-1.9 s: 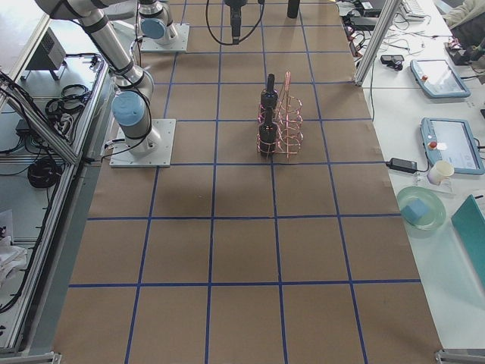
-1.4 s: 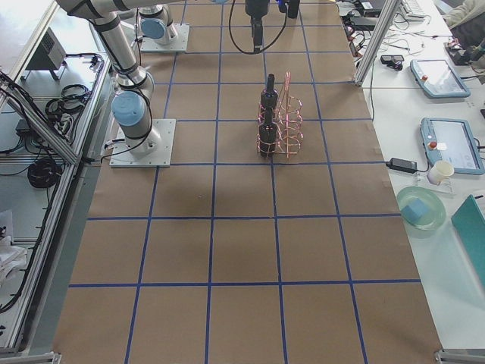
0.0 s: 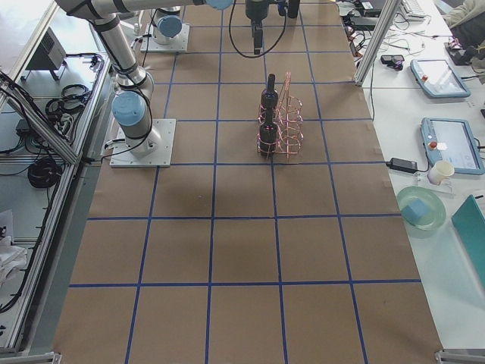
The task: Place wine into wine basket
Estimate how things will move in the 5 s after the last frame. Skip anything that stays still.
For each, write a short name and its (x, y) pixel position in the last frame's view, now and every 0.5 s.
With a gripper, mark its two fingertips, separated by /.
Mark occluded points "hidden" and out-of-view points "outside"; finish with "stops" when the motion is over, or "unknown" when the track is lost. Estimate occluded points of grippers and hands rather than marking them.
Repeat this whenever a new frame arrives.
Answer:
dark wine bottle: (293, 2) (293, 2) (293, 2) (293, 2) (293, 2) (293, 2) (293, 4) (287, 9) (271, 22) (265, 34) (261, 42)
robot's left gripper: outside outside outside outside outside outside outside outside (273, 1)/(275, 4) (264, 15)/(266, 18) (265, 23)/(267, 26)

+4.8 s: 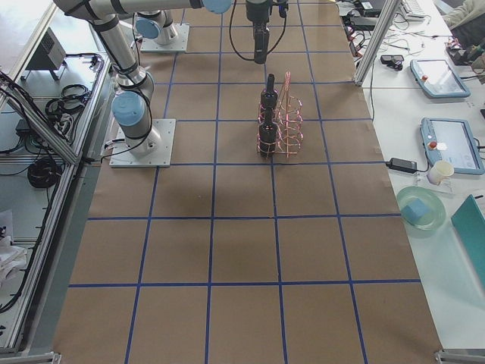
robot's left gripper: (265, 21)/(267, 25) (263, 26)/(265, 30) (263, 26)/(265, 29) (263, 26)/(264, 30) (263, 17)/(267, 27) outside outside outside outside stops
robot's right gripper: (258, 42)/(259, 58) (259, 41)/(259, 57) (259, 38)/(259, 54) (259, 35)/(257, 51) (258, 34)/(257, 50) (253, 23)/(251, 39) (247, 9)/(242, 24) (253, 9)/(251, 22) (262, 12)/(260, 25) (263, 19)/(262, 31) (260, 22)/(259, 34)

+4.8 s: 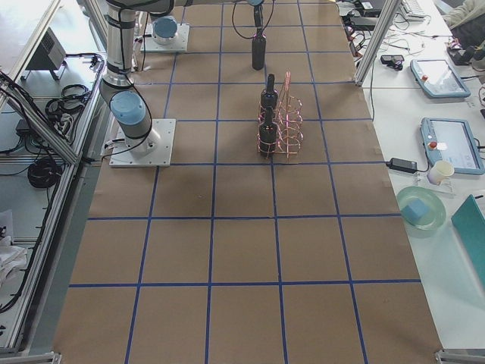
dark wine bottle: (258, 47) (258, 47) (258, 47) (258, 47) (258, 47) (259, 47) (259, 48) (256, 46) (249, 45) (253, 61) (258, 77)
robot's right gripper: (262, 22)/(260, 34) (259, 23)/(258, 33) (259, 27)/(259, 32) (259, 27)/(258, 32) (261, 23)/(260, 31) (261, 27)/(260, 34) (262, 30)/(262, 35) (263, 25)/(263, 30) (254, 22)/(253, 27) (251, 37)/(249, 42) (261, 54)/(259, 59)

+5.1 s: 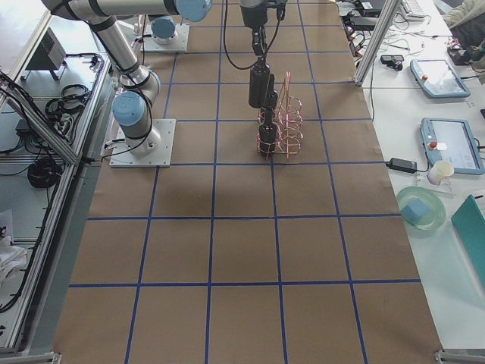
dark wine bottle: (259, 81) (268, 90) (274, 96) (274, 97) (274, 98) (274, 99) (274, 100) (273, 106) (272, 112) (271, 116) (270, 117)
robot's right gripper: (264, 58)/(263, 64) (273, 70)/(273, 76) (279, 76)/(279, 83) (280, 80)/(280, 86) (280, 80)/(279, 86) (280, 80)/(279, 86) (280, 83)/(279, 90) (279, 88)/(278, 94) (279, 94)/(278, 100) (279, 99)/(278, 105) (278, 99)/(276, 108)

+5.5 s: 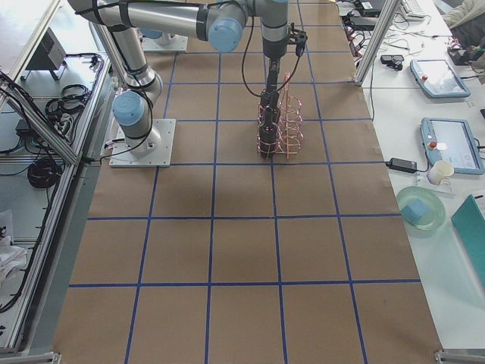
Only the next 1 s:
robot's right gripper: (275, 73)/(272, 91) (256, 51)/(253, 68) (252, 34)/(250, 51)

